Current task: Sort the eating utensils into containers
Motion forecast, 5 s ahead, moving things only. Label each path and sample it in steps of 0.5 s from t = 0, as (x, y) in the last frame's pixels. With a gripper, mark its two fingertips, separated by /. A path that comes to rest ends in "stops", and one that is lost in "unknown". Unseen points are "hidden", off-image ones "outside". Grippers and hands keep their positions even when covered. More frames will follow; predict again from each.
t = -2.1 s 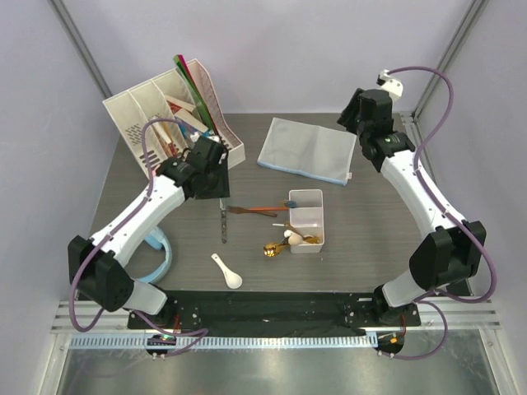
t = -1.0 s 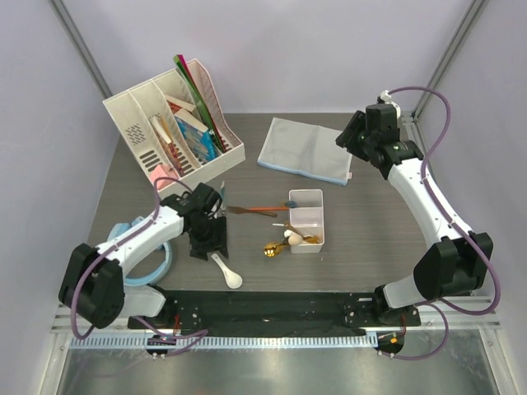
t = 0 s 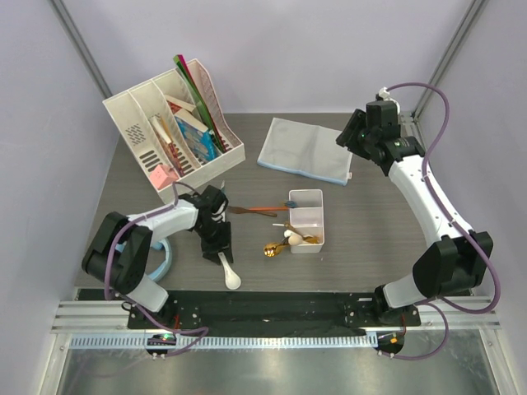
white ceramic spoon: (230, 272) (228, 265) (244, 227) (263, 198) (296, 209) (303, 219) (304, 225) (310, 222) (318, 218) (320, 217) (323, 217)
robot's left gripper: (222, 263)/(232, 261) (230, 254)/(230, 254) (234, 229)/(235, 229) (269, 185)/(269, 185) (308, 197)/(308, 197) (317, 204)/(317, 205) (314, 214)/(314, 214) (318, 212)/(319, 213) (330, 205)/(330, 205) (330, 207)/(331, 207) (337, 210)/(337, 210)
robot's right gripper: (338, 140)/(352, 147) (340, 140)/(354, 147) (341, 140)/(355, 147) (340, 141)/(353, 148) (340, 155)/(353, 162) (344, 158)/(358, 165) (344, 165)/(358, 172) (346, 168)/(360, 175) (347, 171)/(362, 178) (350, 173)/(364, 180) (352, 173)/(367, 180)

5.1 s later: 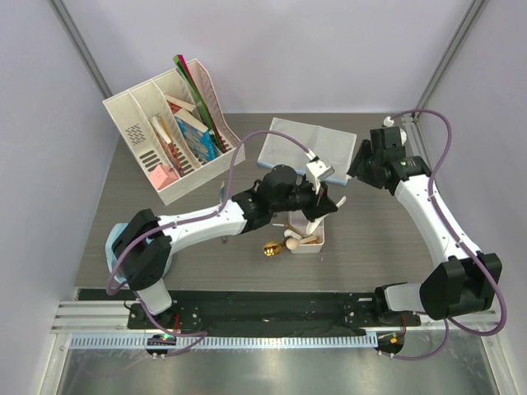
white ceramic spoon: (324, 217) (301, 164) (306, 147) (305, 147) (302, 149) (299, 155) (299, 169) (308, 190) (317, 208) (313, 221) (305, 225)
robot's left gripper: (337, 207)/(337, 208) (313, 153)/(313, 153) (316, 131)/(316, 131) (316, 136)/(316, 136) (313, 137)/(313, 137) (310, 138)/(310, 138) (298, 155)/(298, 155) (303, 198)/(303, 198) (299, 201)/(299, 201) (274, 173)/(274, 173) (265, 168)/(265, 168)
robot's right gripper: (350, 172)/(365, 179) (336, 166)/(350, 173) (314, 165)/(323, 175) (311, 152)/(317, 160) (293, 159)/(296, 163) (296, 164)/(296, 164) (298, 180)/(299, 181) (313, 198)/(314, 198) (326, 218)/(327, 218) (317, 233)/(317, 233) (313, 232)/(313, 232)

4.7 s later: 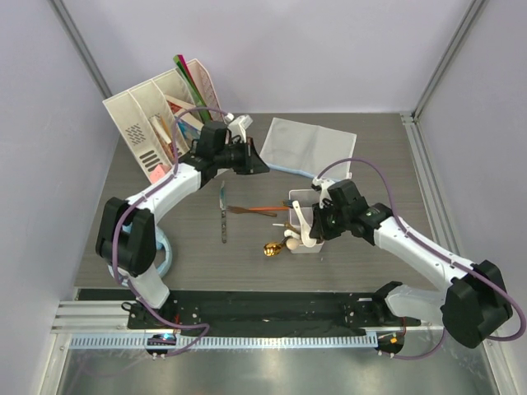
robot's left gripper: (269, 169)/(269, 169) (265, 166)/(265, 166) (266, 170)/(266, 170) (267, 171)/(267, 171) (267, 171)/(268, 171) (267, 171)/(267, 171) (249, 191)/(253, 190) (244, 204)/(254, 201) (254, 215)/(263, 210) (254, 216)/(263, 211) (256, 210)/(265, 205)
robot's right gripper: (312, 234)/(313, 234) (313, 231)/(314, 230) (316, 228)/(317, 228) (318, 226)/(319, 225) (319, 226)/(323, 224) (318, 213)/(331, 207) (316, 158)/(342, 154) (329, 122)/(354, 122) (344, 127)/(369, 129) (350, 137)/(375, 139) (355, 136)/(380, 139)

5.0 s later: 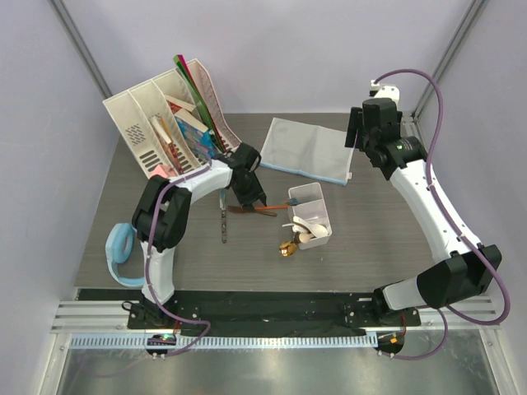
dark wooden fork: (249, 211) (249, 211) (249, 211) (250, 210) (250, 209) (248, 211) (242, 218) (241, 219) (242, 219) (243, 219) (245, 206)
robot's left gripper: (257, 210)/(265, 205) (253, 218)/(262, 214) (254, 218)/(262, 214) (254, 213)/(262, 210) (254, 212)/(262, 209) (254, 213)/(261, 211) (239, 223)/(249, 220) (233, 221)/(243, 218) (234, 220)/(243, 217) (236, 218)/(244, 216) (245, 221)/(245, 221)

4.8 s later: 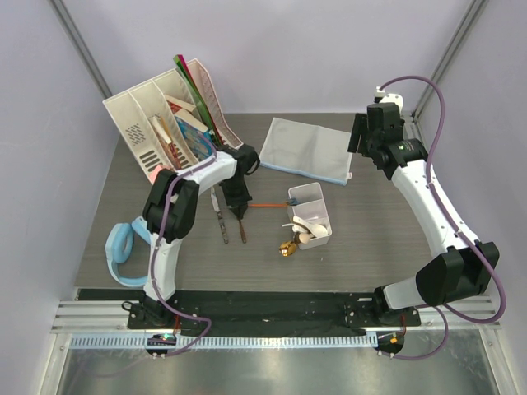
dark wooden fork: (240, 219) (253, 183) (276, 164) (303, 169) (309, 172) (312, 177) (312, 184) (324, 191) (324, 198) stops
robot's left gripper: (241, 218)/(241, 218) (248, 214)/(249, 214) (281, 156)/(281, 156) (308, 172)/(308, 172) (310, 171)/(311, 171) (318, 179)/(318, 179) (308, 185)/(311, 187) (299, 191)/(303, 194) (304, 185)/(309, 188) (304, 192)/(309, 195) (305, 193)/(310, 196)
robot's right gripper: (357, 143)/(381, 147) (356, 143)/(380, 148) (352, 146)/(375, 151) (358, 155)/(381, 160) (357, 157)/(381, 162) (356, 163)/(380, 169) (359, 162)/(382, 168) (359, 165)/(382, 170) (356, 168)/(379, 174) (373, 192)/(389, 198) (359, 201)/(374, 206)

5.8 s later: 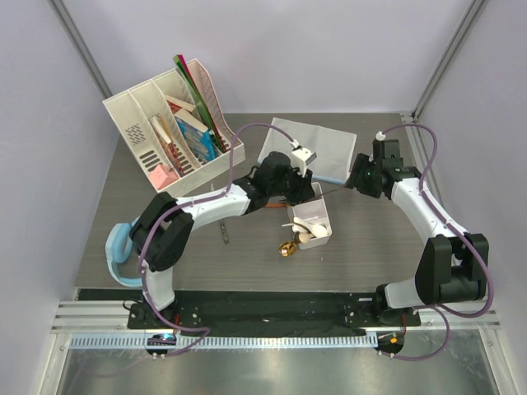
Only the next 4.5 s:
white ceramic spoon: (312, 227) (312, 228) (311, 228) (313, 227) (315, 224) (316, 223) (319, 219) stops
dark wooden fork: (328, 193) (324, 187) (320, 182) (318, 180) (316, 178) (314, 177) (312, 175) stops
gold spoon: (295, 244) (294, 244) (293, 245) (295, 244) (300, 242) (302, 240) (309, 238) (313, 237) stops
light wooden spoon: (308, 236) (308, 236) (307, 236) (309, 235) (312, 233) (314, 231) (318, 228) stops
robot's left gripper: (310, 191)/(314, 194) (310, 191)/(314, 194) (311, 195)/(315, 198) (311, 194)/(314, 197) (305, 189)/(310, 192) (306, 189)/(310, 191) (303, 185)/(307, 188) (293, 168)/(298, 170) stops
robot's right gripper: (345, 185)/(360, 191) (341, 179)/(354, 185) (331, 172)/(343, 177) (326, 167)/(338, 172) (323, 165)/(334, 169) (318, 162)/(328, 167) (312, 160)/(319, 164) (306, 158)/(312, 162) (312, 153)/(321, 157) (317, 159)/(329, 164)

